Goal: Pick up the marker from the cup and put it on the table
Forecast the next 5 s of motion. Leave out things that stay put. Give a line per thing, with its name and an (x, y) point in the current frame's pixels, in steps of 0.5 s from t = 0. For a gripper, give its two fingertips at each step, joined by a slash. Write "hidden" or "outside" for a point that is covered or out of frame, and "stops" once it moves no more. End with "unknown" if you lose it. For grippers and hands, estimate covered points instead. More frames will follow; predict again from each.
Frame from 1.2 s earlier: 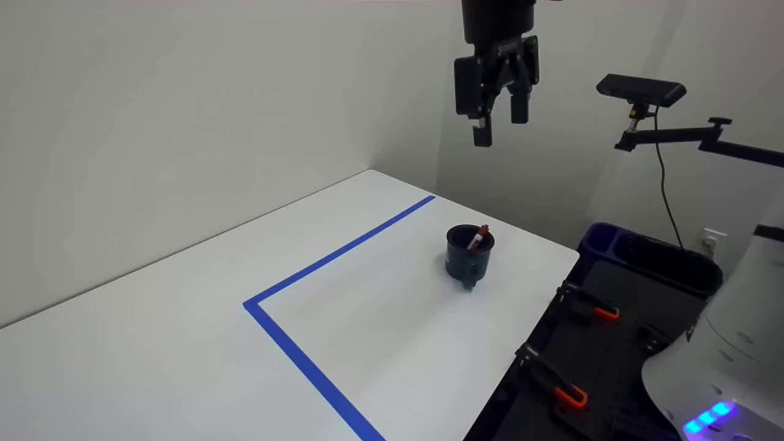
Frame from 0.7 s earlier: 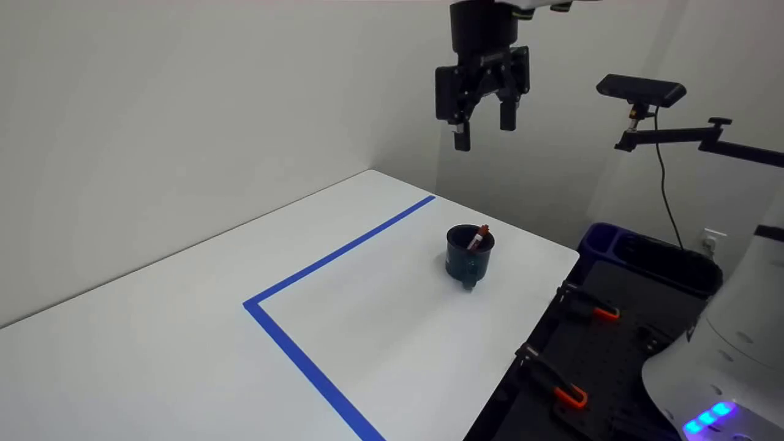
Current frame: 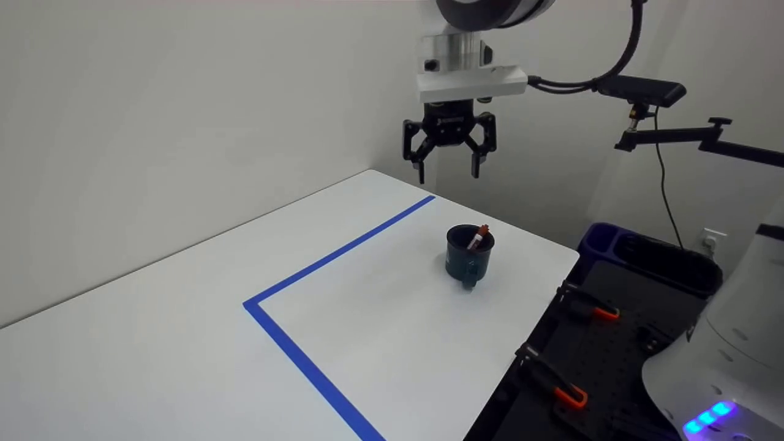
red and white marker: (472, 246) (472, 246) (472, 246) (472, 246) (472, 246) (472, 246) (472, 246) (470, 246) (469, 242) (466, 226) (456, 204)
gripper: (471, 176)/(422, 181) (485, 198)/(441, 192) (493, 223)/(455, 213) (493, 238)/(457, 227) (484, 239)/(460, 231) (485, 239)/(463, 232) (483, 244)/(465, 238) (482, 247)/(464, 241) (478, 246)/(471, 244) (471, 230)/(464, 227) (468, 197)/(461, 194)

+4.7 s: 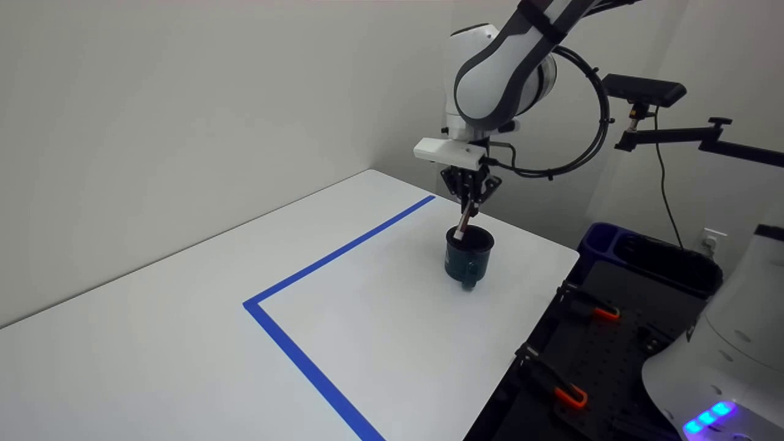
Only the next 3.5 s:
red and white marker: (464, 217) (448, 197) (424, 228) (422, 254) (424, 267) stops
gripper: (473, 215)/(465, 212) (455, 190)/(447, 188) (430, 223)/(422, 222) (426, 250)/(419, 250) (429, 260)/(422, 261) (432, 261)/(421, 262) (442, 257)/(409, 260) (439, 244)/(402, 245)

